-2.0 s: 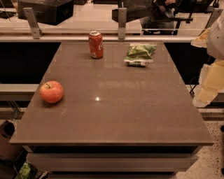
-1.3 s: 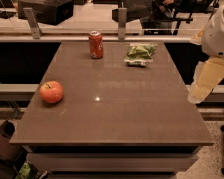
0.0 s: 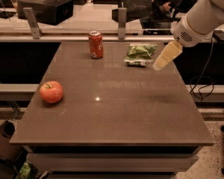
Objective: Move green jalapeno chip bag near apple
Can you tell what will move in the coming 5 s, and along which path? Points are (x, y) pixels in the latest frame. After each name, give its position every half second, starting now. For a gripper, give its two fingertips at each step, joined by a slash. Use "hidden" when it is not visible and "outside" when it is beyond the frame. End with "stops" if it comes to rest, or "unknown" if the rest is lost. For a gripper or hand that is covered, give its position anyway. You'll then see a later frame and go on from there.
robot gripper: (156, 68)/(176, 31) (150, 64)/(173, 32) (144, 63)/(168, 34) (137, 63)/(160, 37) (131, 64)/(153, 41) (127, 64)/(148, 42) (124, 63)/(143, 43) (125, 62)/(140, 45) (127, 60)/(137, 48) (128, 58)/(136, 48) (129, 58)/(136, 48)

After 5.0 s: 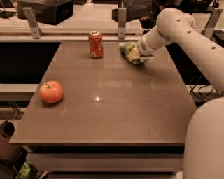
green jalapeno chip bag: (137, 53) (137, 53) (137, 52) (139, 49) (142, 42) (143, 42) (143, 43) (139, 51) (134, 59) (128, 67) (118, 73)
robot gripper: (129, 58)/(136, 48) (129, 58)/(136, 48) (130, 57)/(136, 47) (133, 53)/(139, 44) (138, 45)/(145, 35) (139, 46)/(145, 35) (140, 47)/(146, 35) (136, 56)/(143, 42) (133, 64)/(140, 50) (127, 73)/(134, 58) (117, 80)/(125, 64)

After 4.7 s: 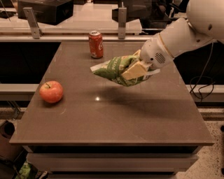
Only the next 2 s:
green jalapeno chip bag: (125, 70) (115, 75) (109, 78) (107, 80) (104, 81)
robot gripper: (124, 76)/(131, 61) (114, 81)/(122, 66) (110, 84)/(117, 68) (108, 86)/(114, 70) (105, 88)/(112, 71)

